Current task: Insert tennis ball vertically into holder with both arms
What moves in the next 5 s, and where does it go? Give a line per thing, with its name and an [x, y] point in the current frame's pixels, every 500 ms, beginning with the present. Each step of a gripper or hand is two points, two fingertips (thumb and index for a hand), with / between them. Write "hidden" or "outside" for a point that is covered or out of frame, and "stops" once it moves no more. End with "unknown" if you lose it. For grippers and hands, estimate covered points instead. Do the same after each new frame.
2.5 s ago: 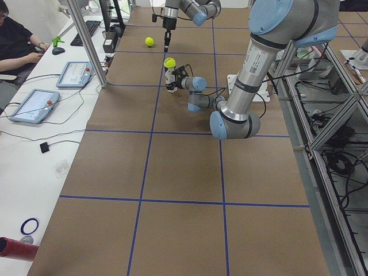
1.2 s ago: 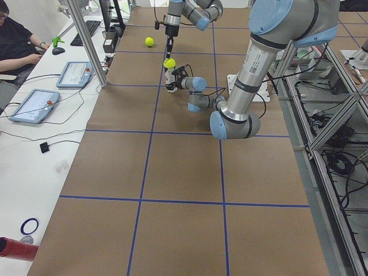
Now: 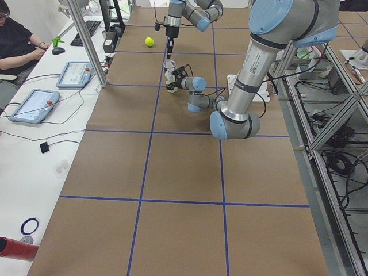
robot's right gripper: [168, 59]/[168, 59] [167, 59]/[167, 57] [163, 48]/[164, 45] [154, 31]/[156, 26] [151, 29]/[151, 22] [152, 35]/[151, 29] [152, 38]/[150, 32] [152, 42]/[150, 36] [150, 44]/[148, 38] stops

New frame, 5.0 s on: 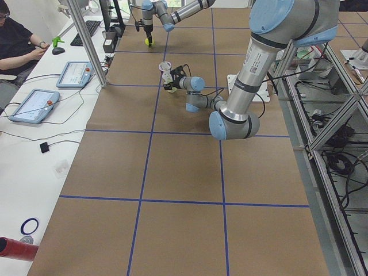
yellow tennis ball: [149, 42] [146, 39] [142, 36] [143, 39] [145, 42] [146, 45] [151, 49] [155, 52] [160, 55] [163, 56] [165, 57]
robot's right gripper: [150, 46]/[148, 40] [149, 46]/[148, 41] [142, 40]/[142, 36] [137, 38]/[138, 35] [139, 41]/[141, 39] [144, 49]/[146, 47] [151, 55]/[153, 53] [157, 58]/[158, 56] [159, 59]/[160, 57] [160, 59]/[161, 57] [164, 61]/[165, 59]

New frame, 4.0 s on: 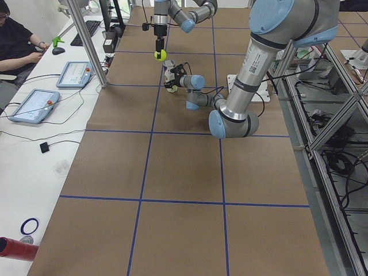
yellow tennis ball: [160, 55] [163, 56] [165, 57] [167, 60] [169, 65] [169, 72] [170, 79] [170, 80] [170, 80] hidden [170, 80]
human hand on the left: [41, 53]/[43, 56] [41, 54]/[43, 56] [41, 54]/[43, 56] [41, 54]/[43, 56] [40, 56]/[42, 58] [38, 60]/[40, 62] [36, 64]/[38, 66] [37, 62]/[39, 64] [39, 58]/[41, 60] [43, 50]/[46, 51] [42, 52]/[44, 54]
robot's left gripper: [165, 83]/[174, 77] [165, 84]/[175, 78] [165, 84]/[175, 78] [165, 85]/[175, 79] [165, 85]/[174, 79] [165, 85]/[174, 79] [165, 85]/[174, 79] [168, 87]/[178, 81] [172, 91]/[182, 85] [153, 97]/[163, 90] [133, 110]/[142, 100]
robot's right gripper: [159, 59]/[160, 57] [160, 59]/[162, 58] [164, 61]/[165, 59] [165, 62]/[166, 60] [167, 60]/[169, 57] [168, 59]/[169, 56] [168, 59]/[170, 56] [169, 58]/[170, 56] [166, 53]/[168, 51] [159, 41]/[161, 38] [154, 31]/[156, 27]

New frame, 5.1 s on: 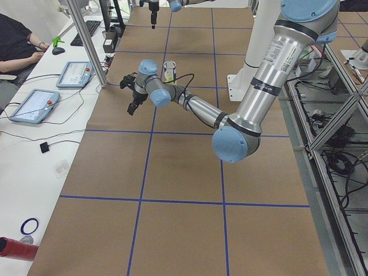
human hand on the left: [42, 53]/[44, 55] [42, 54]/[43, 56] [41, 54]/[43, 56] [41, 55]/[43, 56] [41, 54]/[43, 56] [42, 53]/[44, 54] [42, 52]/[44, 53] [40, 54]/[42, 56] [42, 53]/[45, 55] [48, 48]/[52, 50] [54, 44]/[60, 45]
robot's left gripper: [131, 114]/[140, 105] [117, 144]/[128, 136] [117, 169]/[128, 157] [134, 189]/[142, 170] [140, 191]/[145, 172] [140, 190]/[144, 171] [140, 190]/[144, 171] [142, 190]/[145, 171] [147, 186]/[148, 167] [150, 191]/[151, 171] [152, 193]/[153, 173]
robot's right gripper: [154, 29]/[155, 25] [156, 23]/[157, 18] [161, 18]/[161, 13] [168, 18]/[168, 12] [172, 13]/[173, 9] [174, 9]/[175, 5] [179, 7]/[181, 3] [180, 8]/[181, 4] stops

